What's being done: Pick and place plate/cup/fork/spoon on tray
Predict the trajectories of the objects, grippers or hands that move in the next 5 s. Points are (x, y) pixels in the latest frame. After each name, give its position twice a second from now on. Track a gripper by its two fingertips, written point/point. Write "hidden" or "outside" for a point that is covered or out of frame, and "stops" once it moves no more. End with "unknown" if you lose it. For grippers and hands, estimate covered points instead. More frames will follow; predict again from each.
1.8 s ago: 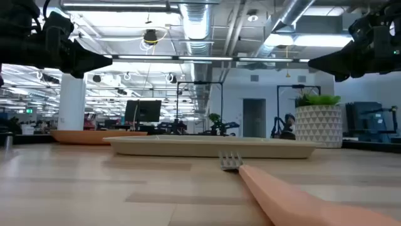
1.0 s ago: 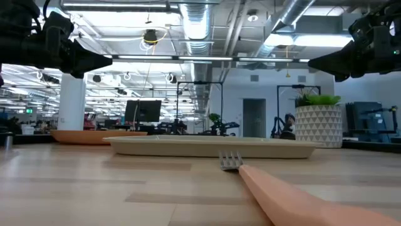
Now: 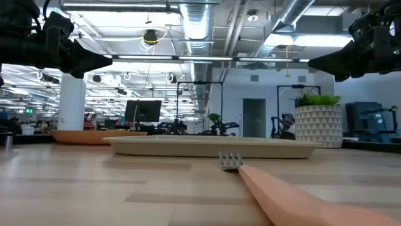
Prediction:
beige tray: (212, 146) (212, 146) (212, 146) (212, 146) (212, 146) (212, 146) (215, 146) (219, 147) (219, 147) (222, 146) (222, 140)
robot's left gripper: (112, 64)/(112, 63) (109, 40)/(109, 40) (131, 76)/(131, 76) (137, 116)/(144, 113) (129, 128)/(141, 128) (128, 137)/(141, 136) (133, 139)/(146, 138) (136, 149)/(146, 149) (143, 145)/(147, 145) (150, 143)/(154, 142) (164, 132)/(166, 131)

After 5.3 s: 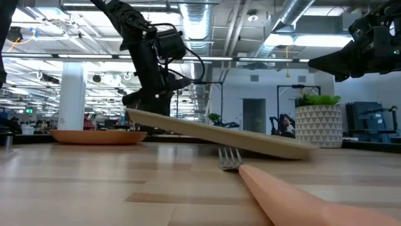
beige tray: (219, 134) (206, 127) (210, 126) (222, 128) (235, 129) (238, 132) (241, 137) (240, 141) (233, 142) stops
robot's left gripper: (166, 123)/(167, 122) (164, 110)/(165, 110) (177, 103)/(177, 103) (194, 94)/(194, 94) (208, 106)/(208, 106) (212, 113)/(212, 113) (212, 121)/(212, 121) (211, 128)/(210, 128) (208, 130)/(208, 131) stops

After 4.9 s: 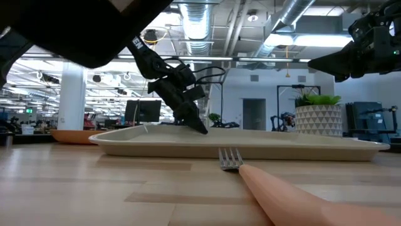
beige tray: (233, 144) (236, 146) (237, 147) (237, 147) (237, 147) (238, 147) (240, 148) stops
orange plate: (98, 137) (98, 137) (98, 137) (98, 137) (98, 137) (98, 137) (98, 137) (98, 137) (98, 137) (99, 135) (117, 119)
robot's left gripper: (207, 132)/(207, 133) (209, 129)/(208, 130) (209, 106)/(208, 106) (180, 110)/(180, 110) (173, 123)/(173, 123) (175, 143)/(175, 143) (181, 136)/(181, 136) (149, 105)/(149, 105) (114, 125)/(115, 127) (106, 143)/(106, 146) (131, 102)/(131, 102)
robot's right gripper: (309, 69)/(309, 69) (309, 69)/(309, 69) (309, 69)/(309, 69) (309, 69)/(309, 69) (309, 69)/(309, 69) (309, 68)/(309, 68) (309, 67)/(309, 68) (306, 95)/(306, 95) (303, 90)/(303, 90) stops

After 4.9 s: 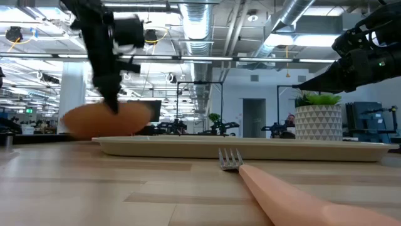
beige tray: (242, 148) (242, 148) (242, 148) (242, 148) (242, 148) (242, 148) (242, 148) (242, 148) (242, 148) (242, 148) (227, 148)
orange plate: (107, 121) (184, 107) (215, 117) (228, 123) (231, 129) (231, 133) (231, 137) (231, 138) (231, 138) (231, 138) (220, 138)
robot's left gripper: (118, 112)/(118, 112) (187, 90)/(187, 90) (223, 114)/(223, 114) (229, 125)/(229, 125) (230, 139)/(230, 139) (230, 126)/(230, 126) (181, 90)/(181, 90) (108, 122)/(108, 122) (110, 134)/(110, 134) (116, 144)/(116, 144) (112, 145)/(112, 145)
robot's right gripper: (301, 87)/(301, 87) (301, 88)/(301, 88) (303, 92)/(303, 92) (303, 93)/(303, 94) (304, 94)/(304, 94) (305, 98)/(305, 98) (312, 99)/(312, 99) (318, 118)/(318, 118) (344, 133)/(344, 133) (340, 139)/(340, 139) (326, 142)/(326, 142)

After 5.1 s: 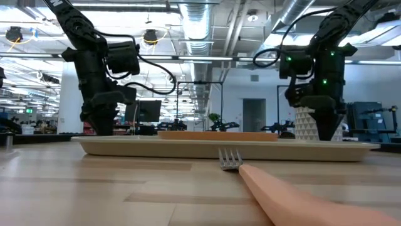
beige tray: (224, 148) (217, 148) (216, 148) (210, 149) (209, 149) (205, 149) (202, 149) stops
orange plate: (217, 138) (212, 138) (211, 138) (207, 138) (206, 138) (204, 138) stops
robot's left gripper: (110, 146)/(110, 146) (102, 143)/(102, 143) (99, 140)/(99, 140) (96, 140)/(96, 140) (92, 140)/(92, 140) (90, 140)/(90, 140) (85, 123)/(85, 123) (90, 91)/(90, 91) (35, 47)/(35, 47) outside outside
robot's right gripper: (324, 142)/(324, 142) (320, 142)/(320, 142) (319, 141)/(319, 141) (317, 141)/(317, 141) (315, 141)/(316, 141) (313, 141)/(313, 141) (320, 141)/(320, 141) (301, 112)/(301, 112) (280, 88)/(280, 88) (276, 82)/(276, 82) (277, 82)/(277, 82)

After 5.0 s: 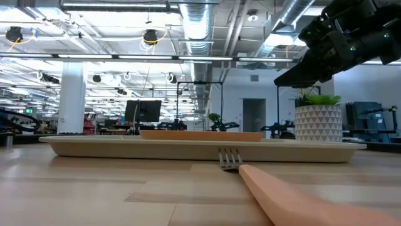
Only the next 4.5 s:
pink textured cup: hidden hidden hidden (35, 48) (105, 65) (150, 88) (147, 106) (145, 120) stops
robot's left gripper: outside outside outside outside (136, 46)/(136, 45) (145, 92)/(145, 92) (145, 104)/(145, 104) (146, 105)/(146, 105) (150, 105)/(150, 104) (156, 81)/(157, 79)
robot's right gripper: (277, 82)/(277, 82) (281, 85)/(281, 85) (282, 86)/(282, 86) (280, 87)/(280, 87) (281, 87)/(280, 87) (283, 90)/(283, 90) (275, 78)/(275, 78) (276, 78)/(276, 78) (276, 78)/(276, 78) (265, 63)/(265, 63)

